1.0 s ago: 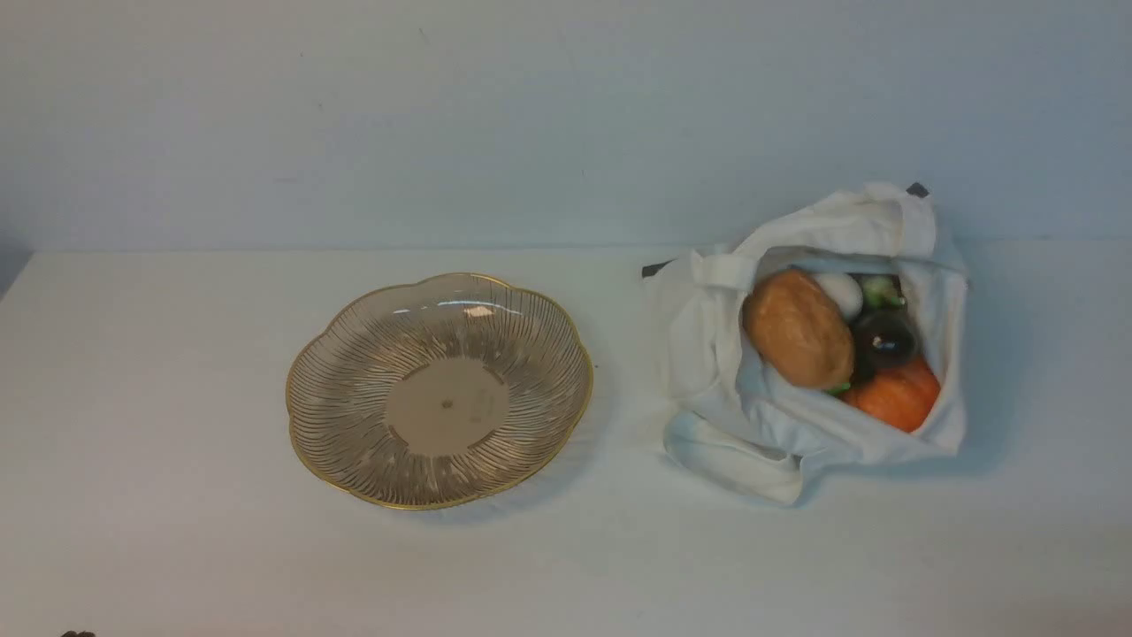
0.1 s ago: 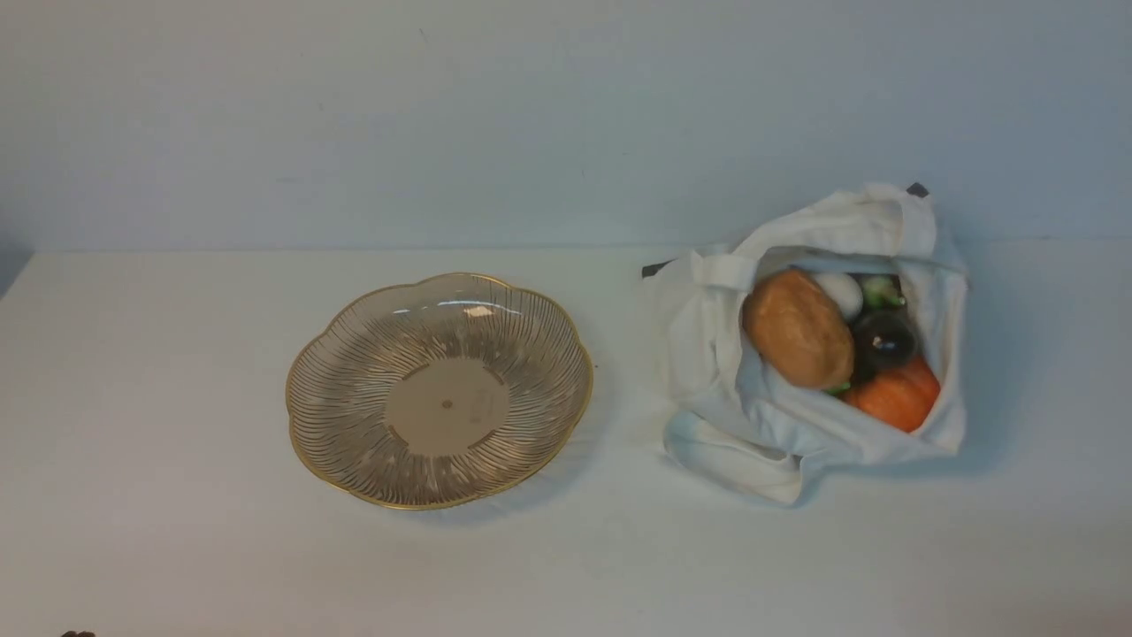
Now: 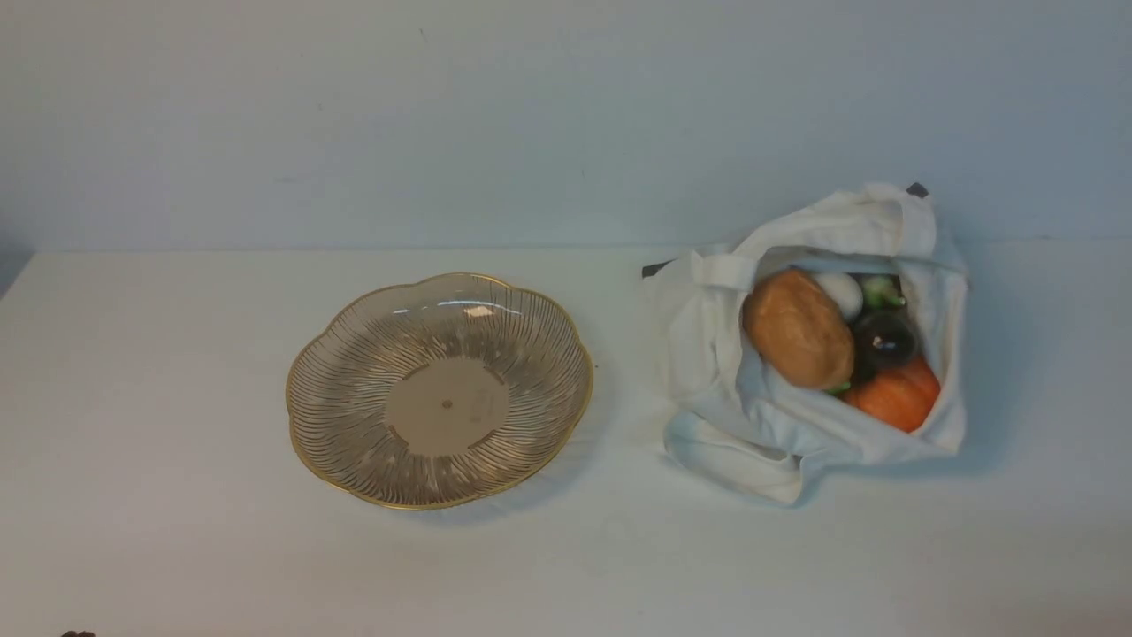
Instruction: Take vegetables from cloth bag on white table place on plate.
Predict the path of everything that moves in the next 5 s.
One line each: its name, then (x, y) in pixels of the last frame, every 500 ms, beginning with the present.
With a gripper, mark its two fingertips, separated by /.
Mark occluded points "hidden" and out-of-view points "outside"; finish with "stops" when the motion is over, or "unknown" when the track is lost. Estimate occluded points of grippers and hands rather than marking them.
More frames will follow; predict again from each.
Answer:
brown potato: (798, 329) (798, 329) (798, 329) (798, 329) (798, 329) (804, 331) (794, 332) (642, 349) (490, 365) (465, 392) (470, 419)
robot's right gripper: outside outside outside (1034, 319)/(1035, 319) (815, 297)/(848, 286) (761, 345)/(843, 315) (798, 325)/(871, 306) (571, 320)/(642, 304) (423, 385)/(484, 360) (425, 354)/(502, 322) (545, 74)/(547, 73)

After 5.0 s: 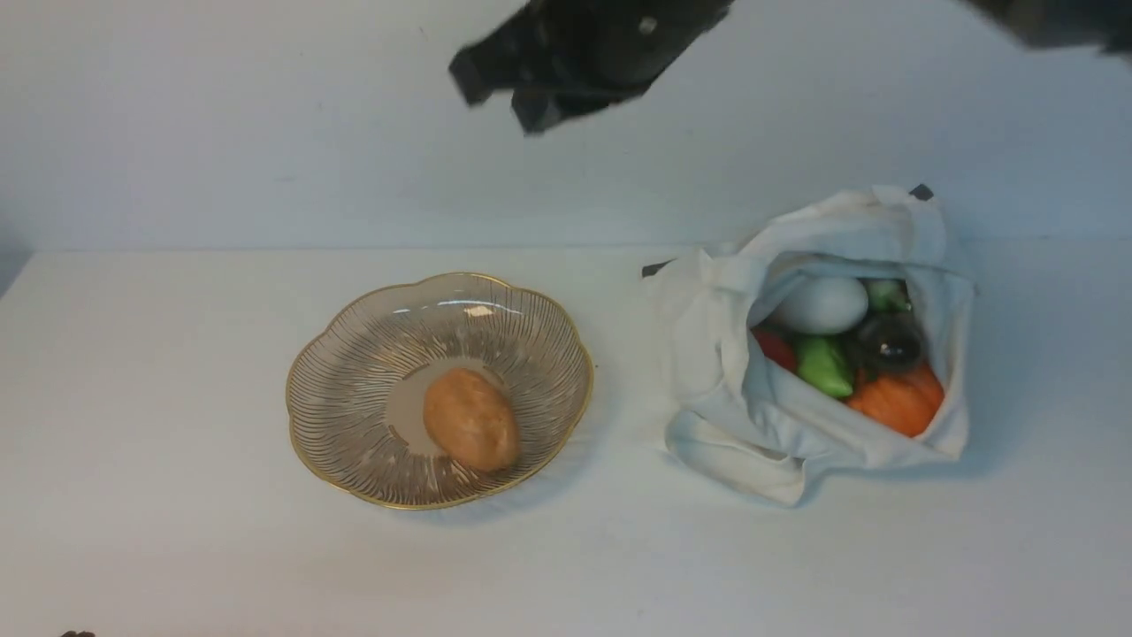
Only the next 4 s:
robot's right gripper: (524, 135)/(528, 133) outside outside outside outside outside outside stops

